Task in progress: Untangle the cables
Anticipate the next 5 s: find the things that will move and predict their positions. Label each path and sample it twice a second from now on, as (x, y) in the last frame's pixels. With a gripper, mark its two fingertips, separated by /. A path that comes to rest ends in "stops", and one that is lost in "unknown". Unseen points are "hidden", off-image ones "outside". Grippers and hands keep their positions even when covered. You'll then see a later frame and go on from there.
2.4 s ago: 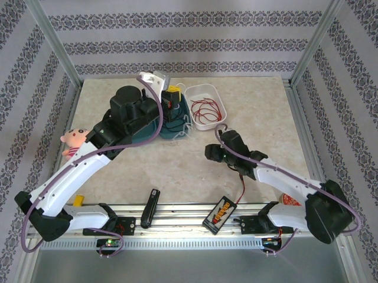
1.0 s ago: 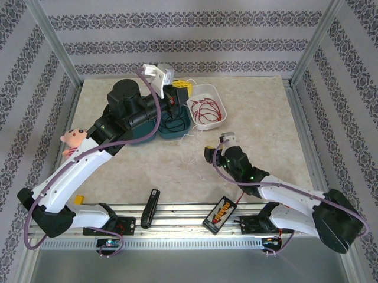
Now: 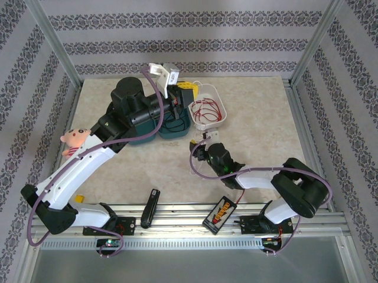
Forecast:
white cable: (199, 108) (168, 84) (149, 76) (137, 90) (132, 110) (136, 121) (138, 122) stops
white cable: (200, 152) (209, 159) stops
white cable: (199, 166) (211, 169) (215, 171) stops
robot's left gripper: (197, 87)/(197, 87) (157, 64)/(157, 64) (134, 56)/(134, 56) (124, 73)/(124, 73) (126, 97)/(126, 97) (132, 112)/(135, 111) (130, 106)/(145, 103) (179, 123)/(193, 128) (197, 140)/(201, 147) (209, 142)/(211, 147) (210, 146)/(211, 149)
robot's right gripper: (193, 141)/(205, 138) (208, 144)/(210, 144) (216, 147)/(217, 147) (221, 146)/(223, 146) (221, 145)/(222, 145) (222, 144)/(226, 144) (227, 143)/(234, 144) (230, 145)/(237, 149) (229, 142)/(245, 152) (235, 143)/(250, 154) (236, 144)/(251, 156)

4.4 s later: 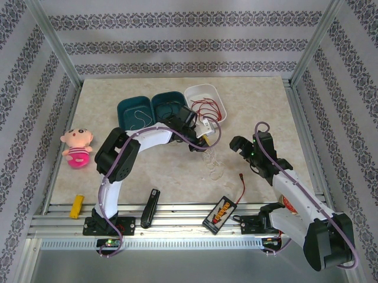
white cable: (211, 159) (211, 159) (211, 159) (212, 159) (212, 159) (212, 158) (212, 157) (213, 156) (232, 146) (237, 137) (230, 134)
white cable: (214, 172) (214, 172) (214, 172) (215, 170) (217, 169) (218, 169) (219, 166) (220, 156) (237, 137) (243, 121) (240, 118)
robot's left gripper: (207, 143)/(209, 147) (210, 145)/(211, 149) (211, 149)/(212, 150) (209, 150)/(209, 150) (209, 151)/(209, 151) (209, 151)/(209, 151) (209, 152)/(209, 152) (204, 153)/(204, 154) (202, 150)/(204, 152) (198, 148)/(202, 153) (198, 124)/(209, 135)
robot's right gripper: (234, 142)/(250, 153) (236, 144)/(251, 156) (237, 144)/(252, 156) (227, 150)/(241, 158) (222, 155)/(230, 158) (217, 155)/(225, 157) (224, 156)/(225, 156) (234, 140)/(234, 140) (241, 114)/(241, 114) (244, 100)/(244, 100) (241, 101)/(241, 101)

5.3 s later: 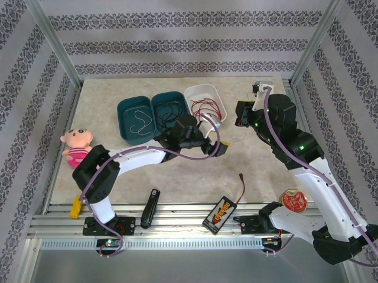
white cable: (237, 139) (229, 141) (222, 143) (226, 148) (231, 147) (231, 144) (230, 140) (228, 142) (227, 142) (226, 149) (229, 149)
white cable: (244, 121) (243, 120) (245, 117) (260, 116) (261, 115) (253, 110) (255, 103) (268, 93) (276, 87) (271, 102) (262, 112)
robot's left gripper: (217, 130)/(228, 144) (223, 141)/(226, 146) (218, 147)/(218, 147) (207, 154)/(209, 157) (206, 145)/(215, 157) (223, 127)/(231, 145) (226, 136)/(229, 143) (224, 141)/(226, 144) (222, 143)/(223, 144) (217, 145)/(220, 149) (213, 133)/(222, 145)
robot's right gripper: (239, 103)/(239, 103) (239, 103)/(239, 103) (245, 99)/(245, 99) (260, 94)/(260, 94) (261, 87)/(261, 87) (256, 86)/(256, 86) (257, 78)/(257, 78) (275, 66)/(275, 66) (291, 62)/(291, 62) (290, 66)/(290, 66) (274, 66)/(274, 66)

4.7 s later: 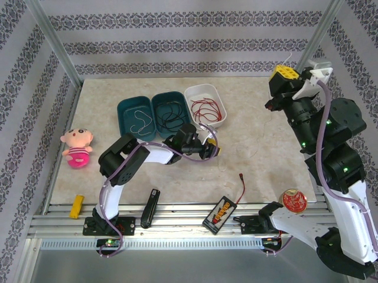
white cable: (226, 154) (231, 146) (235, 138) (236, 133) (230, 133) (225, 131) (220, 121) (215, 118) (215, 116) (215, 112) (212, 110)
white cable: (267, 113) (259, 112) (251, 110) (241, 119) (229, 144) (219, 160) (217, 146) (212, 140) stops
robot's left gripper: (216, 143)/(220, 148) (214, 119)/(224, 132) (227, 113)/(234, 126) (239, 123)/(244, 134) (241, 119)/(241, 119) (228, 104)/(228, 104) (226, 98)/(226, 98) (224, 91)/(224, 91) (223, 88)/(223, 88) (223, 83)/(223, 83) (222, 80)/(222, 80)
robot's right gripper: (277, 68)/(277, 68) (268, 68)/(268, 68) (249, 70)/(249, 70) (243, 67)/(243, 67) (249, 76)/(249, 76) (253, 119)/(253, 119) (225, 133)/(231, 137) (228, 142)/(237, 144) (214, 144)/(223, 143) (210, 139)/(219, 138) (209, 140)/(214, 139)

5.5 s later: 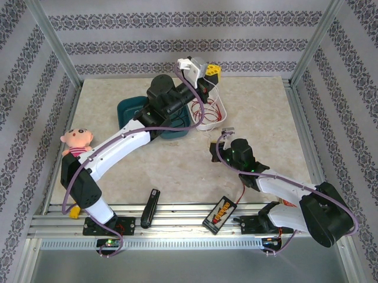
white cable: (209, 108) (190, 92) (156, 98) (140, 110) (137, 117) stops
white cable: (211, 139) (197, 167) (188, 172) (188, 172) (188, 172) (188, 172) (188, 172) (188, 172) (188, 172) (189, 173) (191, 165)
robot's left gripper: (218, 68)/(218, 68) (194, 44)/(195, 44) (141, 54)/(141, 54) (128, 78)/(128, 78) (127, 93)/(127, 93) (123, 101)/(136, 100) (138, 106)/(151, 107) (176, 147)/(185, 154) (186, 170)/(192, 178) (187, 174)/(191, 180) (187, 171)/(187, 171)
robot's right gripper: (211, 143)/(211, 143) (214, 148)/(214, 148) (217, 146)/(217, 146) (219, 144)/(219, 144) (220, 146)/(221, 146) (220, 143)/(221, 143) (222, 140)/(229, 140) (238, 135)/(257, 143) (250, 137)/(268, 149) stops

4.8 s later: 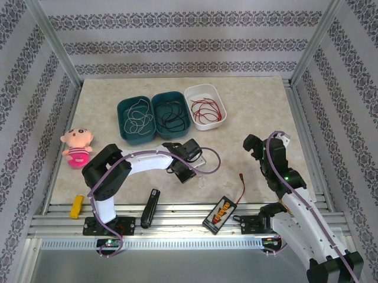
white cable: (192, 175) (190, 150) (167, 108) (148, 108) (145, 111) (142, 114) (141, 114) (141, 114) (141, 114) (137, 115) (136, 115)
robot's left gripper: (187, 176)/(187, 177) (193, 143)/(193, 143) (159, 108)/(159, 108) (141, 108)/(141, 108) (136, 119)/(137, 118) (128, 122)/(135, 114) (101, 117)/(120, 106) (92, 133)/(113, 124) (103, 135)/(123, 131) (113, 132)/(132, 133) (116, 131)/(135, 133)
robot's right gripper: (251, 138)/(269, 150) (252, 138)/(270, 150) (252, 138)/(270, 150) (252, 139)/(269, 150) (251, 141)/(269, 152) (252, 141)/(269, 153) (253, 141)/(272, 153) (260, 139)/(282, 147) (265, 133)/(287, 139) (260, 131)/(282, 135) (248, 129)/(269, 129)

